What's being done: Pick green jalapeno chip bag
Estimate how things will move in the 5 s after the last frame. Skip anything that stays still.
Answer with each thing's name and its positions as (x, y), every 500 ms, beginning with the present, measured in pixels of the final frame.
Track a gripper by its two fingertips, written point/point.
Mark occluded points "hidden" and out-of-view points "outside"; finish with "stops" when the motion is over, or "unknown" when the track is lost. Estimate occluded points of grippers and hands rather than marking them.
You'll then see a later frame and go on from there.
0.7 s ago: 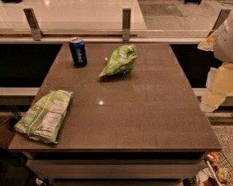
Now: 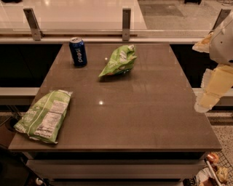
robot gripper: (199, 110)/(193, 48) (180, 115)/(176, 52) (159, 116)/(157, 56) (137, 116)/(136, 59) (115, 116)/(116, 62) (104, 115)/(104, 61) (94, 115)/(93, 60) (83, 115)/(81, 62) (73, 118)/(70, 68) (66, 127)/(64, 75) (58, 132)/(54, 82)

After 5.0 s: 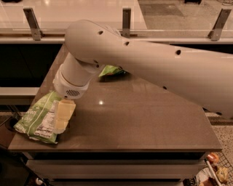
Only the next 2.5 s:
green jalapeno chip bag: (45, 116) (40, 117) (36, 116) (31, 116) (29, 116) (29, 112)
robot gripper: (58, 132)/(54, 82) (53, 132)/(46, 86) (50, 131)/(44, 92) (47, 129)/(43, 102) (45, 126)/(44, 111) (47, 120)/(45, 108)

